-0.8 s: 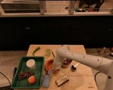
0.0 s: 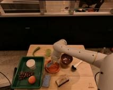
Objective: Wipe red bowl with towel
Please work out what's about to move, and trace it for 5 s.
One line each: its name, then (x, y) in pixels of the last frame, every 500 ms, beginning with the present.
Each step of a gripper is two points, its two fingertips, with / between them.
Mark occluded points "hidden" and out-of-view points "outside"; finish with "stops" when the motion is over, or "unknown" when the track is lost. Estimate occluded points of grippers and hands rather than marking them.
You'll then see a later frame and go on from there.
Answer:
small blue-gray towel: (50, 64) (46, 63) (45, 69) (50, 70) (51, 68) (49, 65) (47, 66) (49, 70) (53, 71) (52, 68) (50, 67)
red bowl: (53, 67) (53, 66) (53, 66) (53, 66) (53, 66) (53, 66) (53, 66) (53, 67) (54, 67) (56, 67) (56, 67)
robot's right gripper: (53, 62)/(52, 61) (49, 60)/(48, 60) (47, 66)/(47, 65) (52, 67)/(52, 67) (56, 64)/(55, 64) (53, 61)/(52, 60) (49, 62)/(48, 62) (51, 69)/(50, 68) (56, 69)/(56, 68) (55, 65)/(55, 64) (51, 64)/(50, 64)

